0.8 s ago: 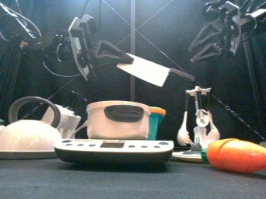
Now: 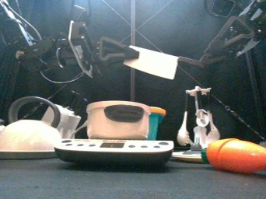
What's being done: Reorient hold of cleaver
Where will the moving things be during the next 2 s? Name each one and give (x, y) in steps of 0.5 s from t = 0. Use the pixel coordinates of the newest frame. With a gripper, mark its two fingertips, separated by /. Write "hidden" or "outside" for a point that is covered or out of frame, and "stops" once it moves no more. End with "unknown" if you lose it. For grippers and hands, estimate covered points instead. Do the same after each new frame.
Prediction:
toy cleaver with dark handle: (158, 62) (165, 55) stops
left gripper: (139, 54)/(137, 56) (146, 48)/(144, 49) (148, 46)/(146, 47) (147, 47)/(145, 48) (140, 40)/(139, 50)

